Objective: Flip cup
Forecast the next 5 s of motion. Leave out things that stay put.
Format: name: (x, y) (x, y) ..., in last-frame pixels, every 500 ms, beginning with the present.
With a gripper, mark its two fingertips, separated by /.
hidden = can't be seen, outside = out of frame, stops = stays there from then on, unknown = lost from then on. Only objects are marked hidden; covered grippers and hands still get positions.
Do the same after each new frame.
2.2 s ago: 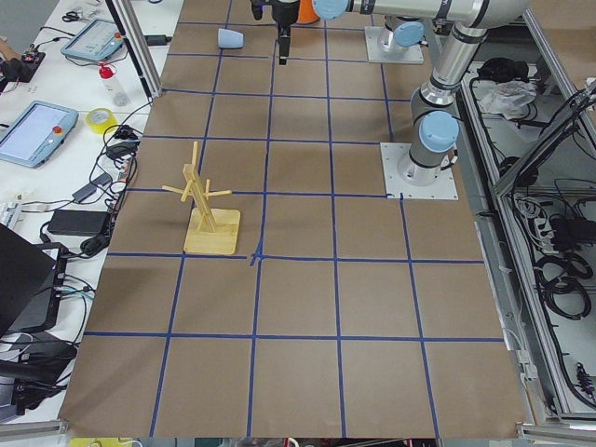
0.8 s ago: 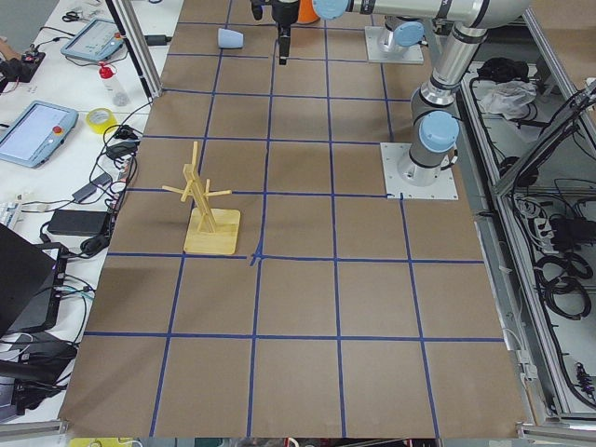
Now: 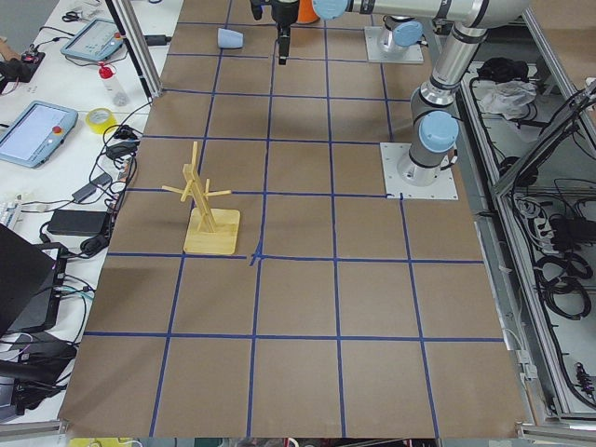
light blue cup: (230, 39) (230, 39) (230, 39) (230, 38) (229, 38) (223, 48) (229, 68) (240, 92) (246, 101) hidden hidden
robot's left gripper: (282, 65)/(281, 47) (282, 65)/(281, 48) (282, 65)/(281, 48) (282, 65)/(281, 48) (282, 65)/(281, 47) (282, 65)/(281, 48) (280, 68)/(279, 50) (277, 76)/(274, 58) (262, 95)/(261, 76) (252, 115)/(252, 91) (253, 125)/(254, 99)
robot's right gripper: (258, 16)/(260, 4) (242, 32)/(245, 20) (232, 43)/(236, 31) (228, 48)/(232, 37) (227, 48)/(230, 38) (221, 56)/(219, 44) (234, 82)/(223, 69) (249, 100)/(233, 91) (255, 106)/(238, 101) (262, 111)/(245, 107) (265, 113)/(246, 109)

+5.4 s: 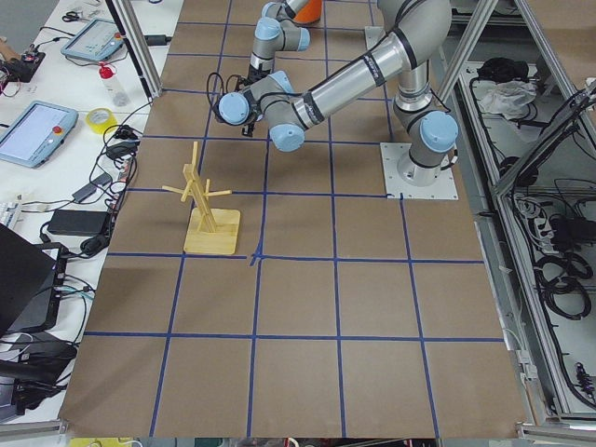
light blue cup: hidden hidden (256, 101) (256, 101) (256, 101) (247, 104) (235, 118) (226, 132) (219, 144) (222, 148) (224, 151)
robot's left gripper: (253, 128)/(256, 103) (251, 123)/(254, 100) (251, 115)/(254, 93) (252, 109)/(253, 91) (251, 97)/(252, 96) (247, 93)/(247, 92) (227, 113)/(227, 111) (219, 124)/(220, 123) (220, 133)/(221, 132) (223, 137)/(223, 136) (224, 140)/(224, 138)
robot's right gripper: (264, 109)/(243, 103) (260, 84)/(240, 76) (256, 32)/(242, 20) (261, 4)/outside (259, 3)/outside outside outside outside stops

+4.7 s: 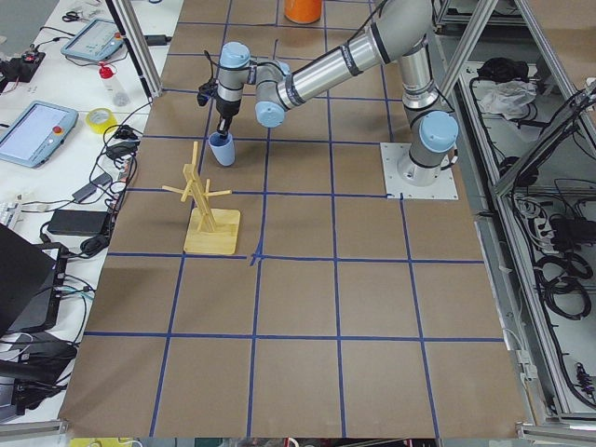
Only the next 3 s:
robot's left gripper: (224, 138)/(224, 138) (223, 142)/(225, 136) (224, 135)/(231, 119) (240, 98)/(247, 80) (274, 77)/(280, 59) (298, 76)/(300, 58) (279, 69)/(279, 50)
robot's right gripper: outside (264, 1)/outside (263, 2)/outside outside outside outside outside

